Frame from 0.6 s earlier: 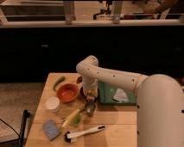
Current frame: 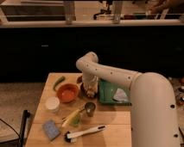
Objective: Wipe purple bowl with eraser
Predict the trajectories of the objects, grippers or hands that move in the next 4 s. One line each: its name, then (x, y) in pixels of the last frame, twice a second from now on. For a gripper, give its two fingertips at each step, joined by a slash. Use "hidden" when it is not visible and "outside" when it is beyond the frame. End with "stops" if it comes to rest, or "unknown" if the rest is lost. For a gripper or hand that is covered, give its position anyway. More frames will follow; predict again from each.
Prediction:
small white eraser: (91, 94) (88, 95) (86, 96) (91, 94) (90, 91) (86, 91) (86, 94) (91, 93) (92, 91)
robot's right gripper: (90, 91)/(89, 90) (85, 91)/(83, 91) (83, 95)/(82, 95) (91, 91)/(90, 91) (90, 87)/(89, 87) (85, 87)/(84, 87) (84, 91)/(83, 91) (90, 91)/(89, 91) (93, 88)/(92, 88)

